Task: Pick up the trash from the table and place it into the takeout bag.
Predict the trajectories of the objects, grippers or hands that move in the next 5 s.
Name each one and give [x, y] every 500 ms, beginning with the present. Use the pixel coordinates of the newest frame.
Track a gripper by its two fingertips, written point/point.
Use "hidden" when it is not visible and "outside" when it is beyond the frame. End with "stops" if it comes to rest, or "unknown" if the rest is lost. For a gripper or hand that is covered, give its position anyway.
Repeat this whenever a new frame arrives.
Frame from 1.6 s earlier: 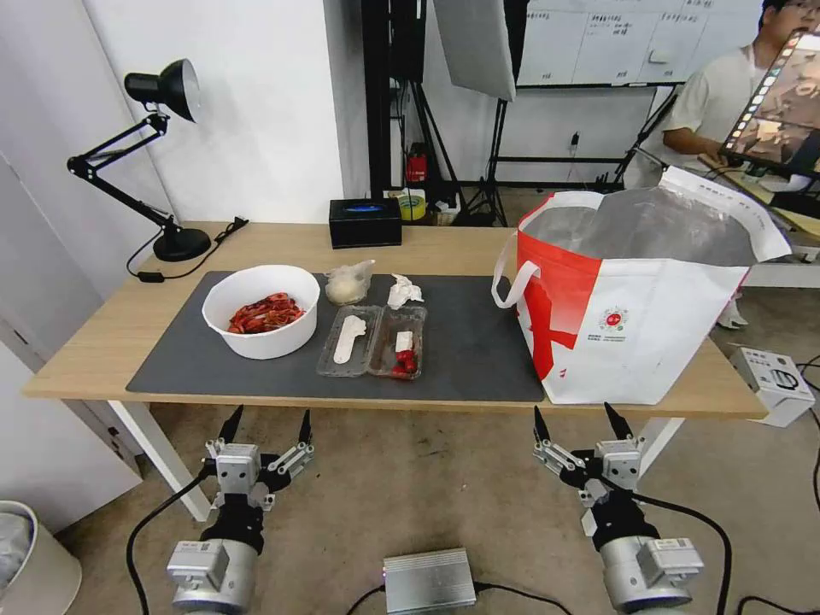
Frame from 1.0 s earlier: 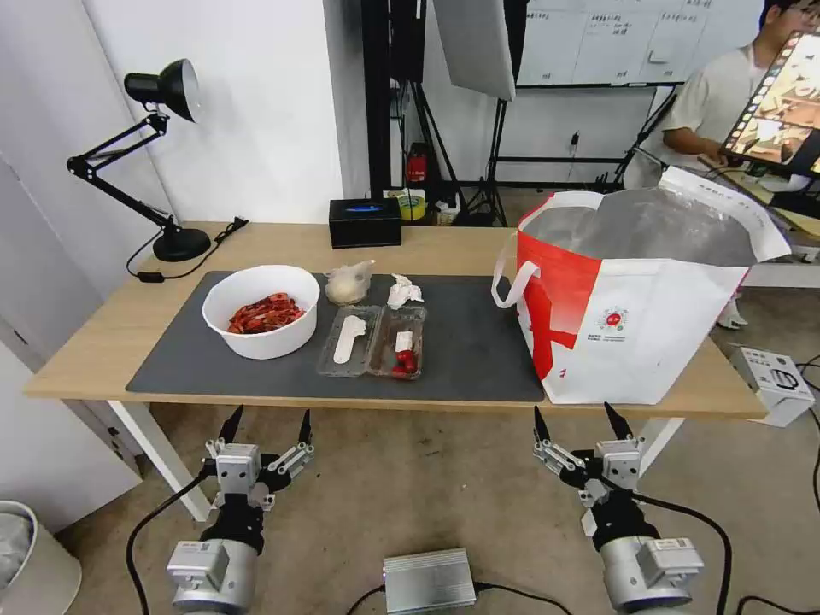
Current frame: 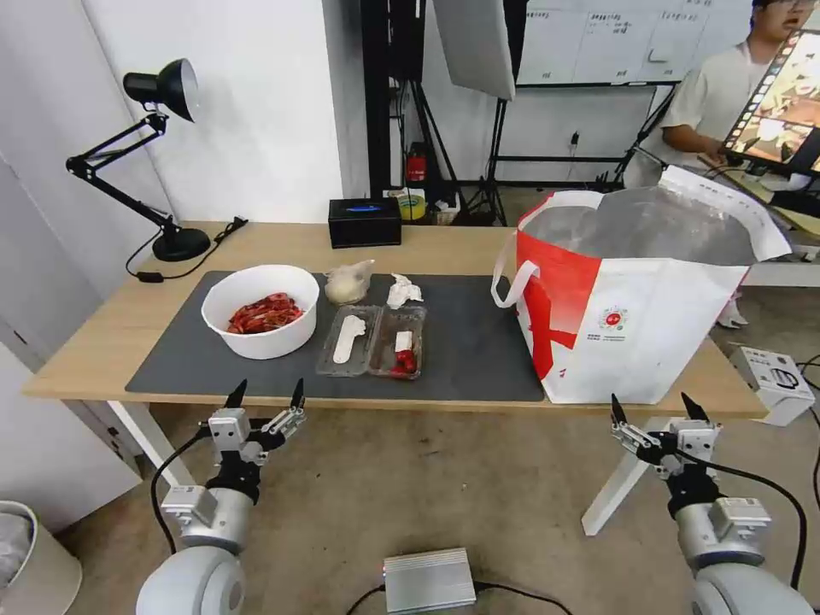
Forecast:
clear plastic clamshell food container: [373, 342] [373, 342] [373, 342] [373, 342] [373, 342] [373, 342] [373, 342] [373, 339] [385, 337] [394, 339] [397, 339]
robot's left gripper: [243, 383]/[302, 381] [260, 373]/[318, 375] [299, 380]/[347, 374] [331, 381]/[365, 349] [338, 383]/[369, 347] [342, 383]/[373, 348] [343, 378]/[374, 345] [344, 366]/[377, 336] [351, 351]/[388, 328] [364, 344]/[410, 342] [362, 342]/[410, 345]
robot's right gripper: [684, 397]/[614, 397] [676, 380]/[605, 383] [668, 370]/[597, 375] [669, 372]/[597, 377] [664, 380]/[594, 384] [667, 385]/[597, 387] [666, 390]/[596, 392] [661, 393]/[593, 395] [661, 392]/[593, 393] [660, 389]/[593, 388] [649, 384]/[584, 382]

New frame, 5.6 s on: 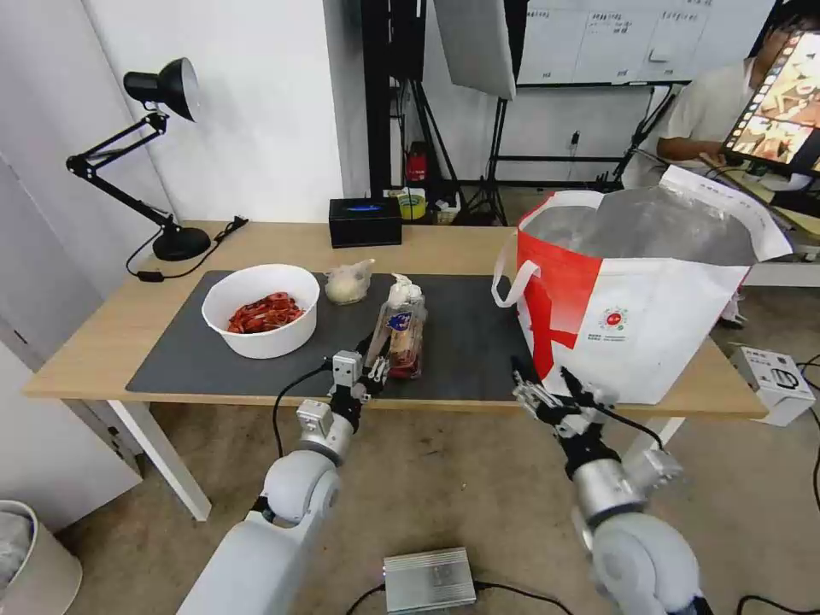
robot's left gripper: [372, 334]/[389, 337] [391, 338]/[392, 338] [401, 345]/[401, 345] [398, 348]/[398, 348] [400, 347]/[400, 347] [399, 348]/[399, 348] [399, 349]/[399, 349] [401, 351]/[404, 352] [398, 351]/[404, 353] [388, 340]/[415, 350] [336, 324]/[387, 334]
robot's right gripper: [564, 370]/[516, 360] [535, 362]/[497, 344] [505, 353]/[473, 330] [468, 335]/[441, 308] [449, 336]/[423, 308] [431, 341]/[406, 310] [422, 348]/[398, 316] [421, 347]/[396, 317] [415, 343]/[404, 330] [411, 336]/[410, 335] [411, 333]/[411, 333]

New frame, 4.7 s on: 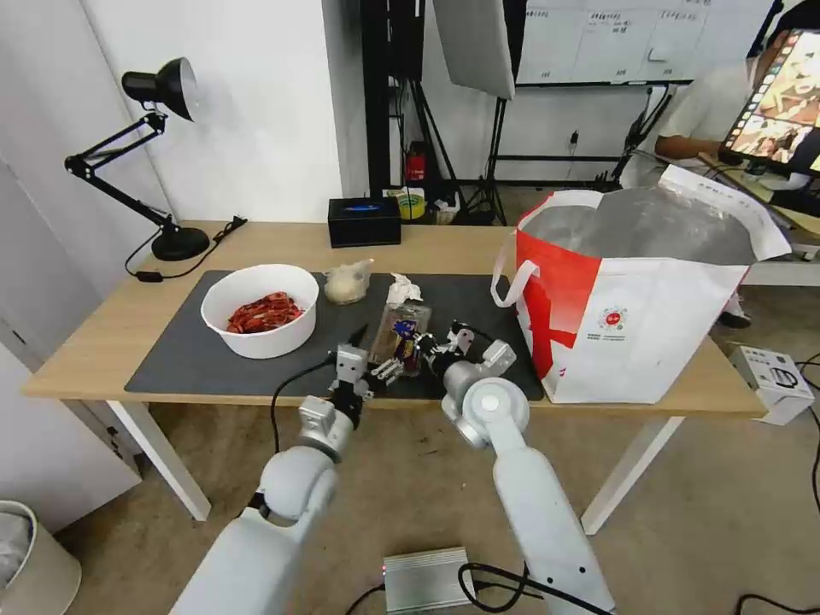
clear plastic clamshell food container: [400, 340] [402, 335] [413, 315] [466, 276] [558, 220] [644, 176] [678, 180] [656, 213] hidden hidden hidden
robot's left gripper: [371, 329]/[409, 340] [317, 327]/[370, 336] [270, 346]/[326, 352] [253, 349]/[310, 353] stops
robot's right gripper: [412, 335]/[412, 335] [411, 330]/[410, 330] [423, 311]/[423, 310] [468, 265]/[468, 264] [575, 213]/[575, 212] [650, 166]/[649, 166] [706, 168]/[706, 168] [694, 194]/[694, 194] [677, 221]/[673, 192] [691, 166]/[687, 124] [662, 140]/[636, 102]

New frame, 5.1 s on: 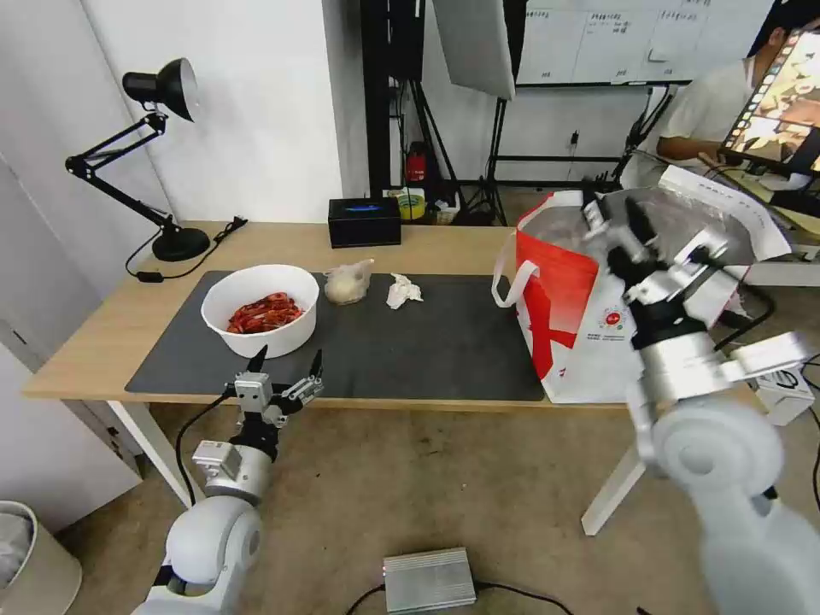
robot's left gripper: [258, 350]/[316, 353] [261, 348]/[317, 351] [263, 350]/[319, 352] [261, 351]/[317, 354] [262, 355]/[317, 357] [267, 356]/[323, 359] [259, 353]/[317, 357] [252, 353]/[311, 357] [249, 359]/[308, 362] [245, 357]/[306, 360] [242, 357]/[304, 361]
robot's right gripper: [645, 160]/[610, 134] [576, 282]/[524, 275] [560, 319]/[506, 315] [532, 350]/[477, 350] [515, 347]/[461, 348] [481, 310]/[430, 313] [446, 276]/[399, 276] [438, 249]/[393, 248] [427, 265]/[383, 262] [432, 271]/[390, 268] [433, 286]/[392, 284]

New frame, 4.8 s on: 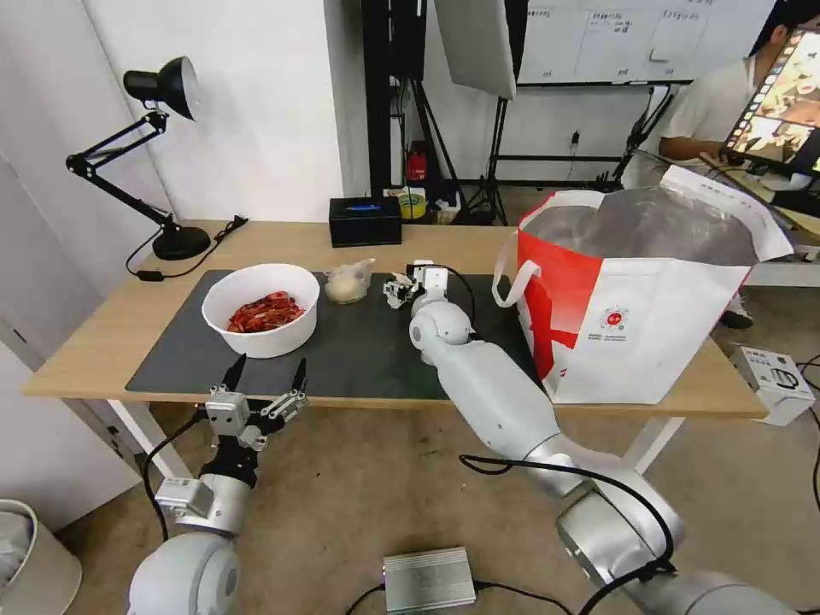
crumpled white tissue: [404, 292] [403, 291] [402, 290] [401, 290] [401, 282] [435, 260] [518, 218] [602, 176] [660, 166] [680, 191] [674, 218]
robot's left gripper: [242, 357]/[304, 361] [243, 358]/[305, 362] [246, 362]/[308, 366] [244, 361]/[306, 365] [251, 360]/[311, 364] [242, 364]/[302, 367] [249, 367]/[307, 369] [259, 368]/[316, 370] stops
robot's right gripper: [433, 282]/[391, 280] [428, 290]/[400, 288] [419, 294]/[415, 293] [407, 288]/[407, 288] [395, 266]/[395, 267] [421, 290]/[421, 290] [464, 299]/[464, 299] [582, 189]/[582, 189] [688, 151]/[687, 151] [692, 186]/[691, 186] [681, 218]/[674, 215]

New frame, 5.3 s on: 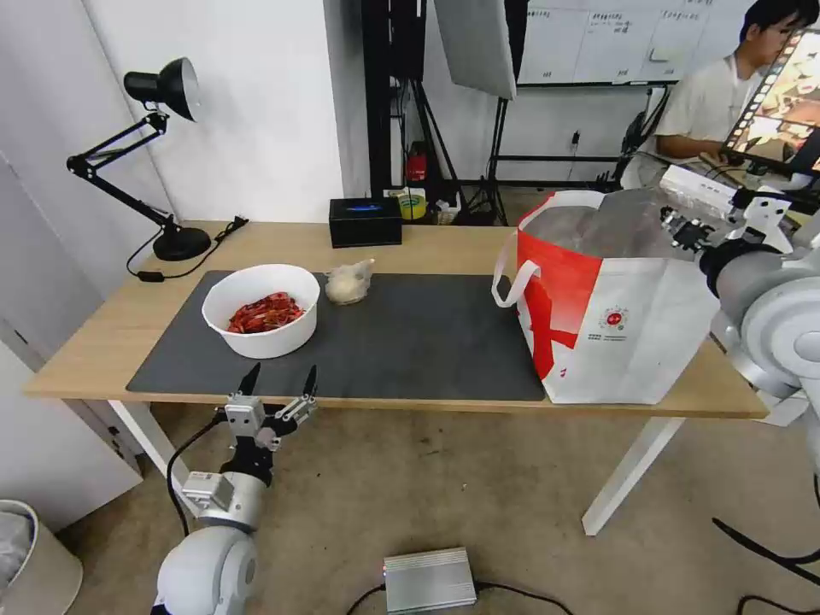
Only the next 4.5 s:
robot's left gripper: [256, 366]/[314, 368] [251, 370]/[310, 371] [245, 367]/[304, 368] [242, 363]/[302, 364] [244, 367]/[303, 368] [245, 369]/[304, 370] [245, 366]/[304, 368] [230, 375]/[290, 375] [224, 378]/[285, 376] [211, 382]/[271, 379]
robot's right gripper: [694, 224]/[666, 210] [688, 152]/[629, 133] [626, 162]/[551, 179] [566, 279]/[502, 292] [548, 341]/[488, 346] [538, 353]/[479, 356] [525, 354]/[467, 359] [504, 322]/[448, 332] [454, 287]/[406, 298] [414, 259]/[367, 269]

